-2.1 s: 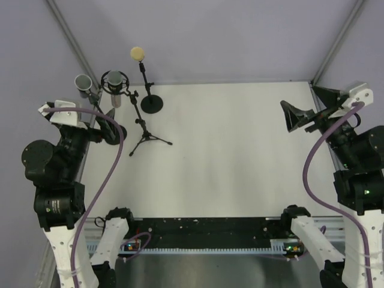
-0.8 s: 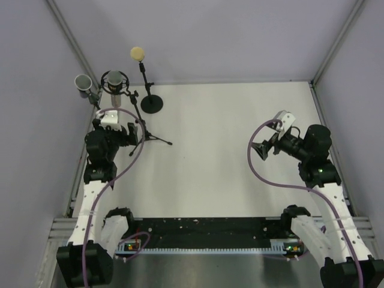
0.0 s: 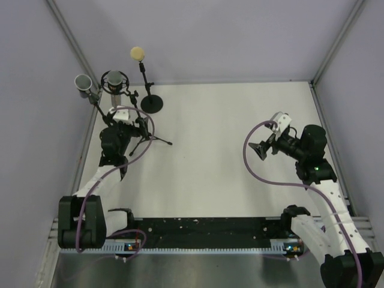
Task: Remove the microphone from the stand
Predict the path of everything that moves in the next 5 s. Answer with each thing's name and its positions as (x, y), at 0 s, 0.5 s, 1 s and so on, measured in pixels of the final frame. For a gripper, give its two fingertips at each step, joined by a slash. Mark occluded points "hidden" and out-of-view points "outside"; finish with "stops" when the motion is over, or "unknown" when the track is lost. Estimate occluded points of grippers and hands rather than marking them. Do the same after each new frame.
glittery microphone with silver head: (115, 89) (115, 89) (120, 89) (133, 88) (155, 93) (179, 103) (183, 105) stops
black tripod stand with shock mount: (137, 113) (137, 113) (140, 114) (149, 116) (164, 122) (182, 131) (185, 133) stops
robot's left gripper: (128, 114)/(147, 117) (135, 110)/(148, 112) (140, 110)/(143, 110) (146, 112)/(148, 112) (175, 125)/(176, 127) (191, 137)/(193, 139) (187, 131)/(195, 147) (175, 124)/(187, 144) (144, 126)/(160, 144) (146, 106)/(163, 117) (154, 91)/(168, 98)
robot's right gripper: (249, 143)/(264, 125) (249, 144)/(264, 126) (249, 144)/(263, 126) (248, 145)/(263, 127) (248, 146)/(263, 128) (247, 148)/(261, 130) (247, 148)/(260, 129) (246, 106)/(264, 82) (218, 108)/(230, 83) (193, 107)/(204, 79) (180, 107)/(192, 82)

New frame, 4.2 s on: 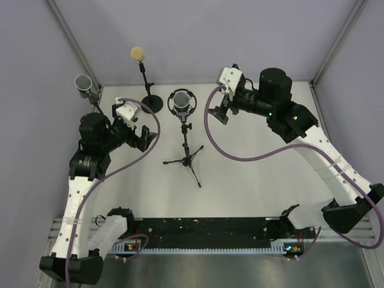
robot's left gripper: (138, 119)/(156, 133) (149, 98)/(165, 107) (158, 94)/(169, 98) (161, 99)/(169, 101) (162, 99)/(168, 101) (163, 99)/(169, 100) (166, 100)/(170, 101) (167, 101)/(170, 101) (168, 101)/(169, 101) stops
robot's right gripper: (205, 109)/(216, 82) (185, 111)/(195, 84) (180, 104)/(192, 79) (175, 108)/(187, 83) (173, 110)/(185, 87) (171, 111)/(181, 91) (172, 111)/(181, 91) (173, 109)/(181, 93) (174, 107)/(183, 91) (175, 107)/(184, 89) (175, 105)/(181, 93)

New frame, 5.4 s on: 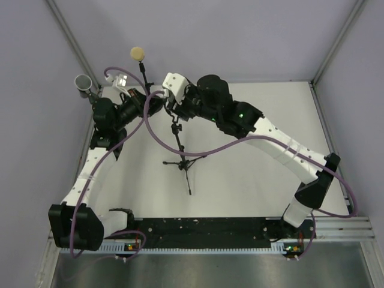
black tripod stand with shock mount: (178, 136) (180, 134) (182, 132) (183, 131) (184, 130) stops
robot's left gripper: (163, 99)/(165, 99) (162, 99)/(163, 99) (163, 101)/(163, 101) (161, 103)/(164, 103) (154, 102)/(159, 100) (158, 101)/(162, 100) (168, 100)/(170, 99) stops
robot's right gripper: (171, 106)/(177, 94) (170, 103)/(178, 91) (170, 99)/(179, 88) (169, 102)/(178, 89) (169, 97)/(186, 75) (171, 102)/(187, 80) (171, 101)/(185, 81) (170, 102)/(181, 86) (172, 100)/(180, 88) (171, 96)/(180, 84) (171, 94)/(180, 81)

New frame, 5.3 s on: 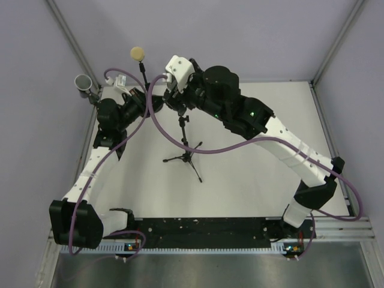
robot's right gripper: (167, 97)/(180, 77) (164, 101)/(180, 78) (169, 100)/(181, 83) (171, 95)/(177, 87) (172, 91)/(178, 83) (171, 93)/(178, 82) (168, 95)/(179, 81) (166, 96)/(175, 84) stops

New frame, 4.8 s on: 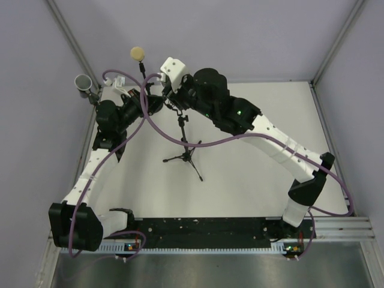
glittery microphone with silver head: (174, 92) (174, 91) (173, 89) (174, 91) (174, 91) (174, 90) (173, 87) (177, 84) (205, 84) (237, 88) (262, 107)
robot's left gripper: (163, 98)/(164, 97) (163, 98)/(164, 97) (162, 97)/(164, 97) (161, 97)/(163, 96) (161, 97)/(163, 96) (161, 97)/(163, 96) (161, 97)/(163, 96) (160, 96)/(162, 96) (157, 99)/(164, 97) (149, 98)/(161, 96) (132, 89)/(151, 95)
robot's right gripper: (167, 93)/(173, 84) (167, 92)/(173, 83) (165, 91)/(174, 79) (162, 99)/(176, 79) (166, 92)/(173, 83) (167, 91)/(173, 82) (167, 92)/(173, 83) (170, 84)/(176, 74) (195, 74)/(203, 65) (236, 81)/(244, 74) (266, 108)/(273, 102)

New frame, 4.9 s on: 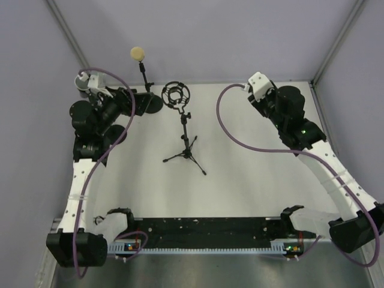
glittery microphone with silver head: (259, 103) (271, 119) (279, 130) (279, 130) (276, 130) (273, 131) stops
robot's left gripper: (136, 90)/(152, 93) (127, 101)/(148, 110) (116, 121)/(140, 129) (120, 127)/(143, 135) (123, 129)/(145, 137) (124, 129)/(146, 137) (124, 129)/(146, 137) (125, 130)/(146, 138) (126, 130)/(147, 138) (134, 121)/(152, 131) (149, 131)/(163, 143)
robot's right gripper: (259, 97)/(267, 91) (275, 123)/(282, 118) (277, 135)/(283, 130) (277, 130)/(282, 126) (270, 132)/(275, 128) (267, 135)/(276, 125) (266, 134)/(277, 123) (264, 135)/(277, 122) (262, 136)/(275, 123) (256, 107)/(274, 91) (219, 134)/(231, 113)

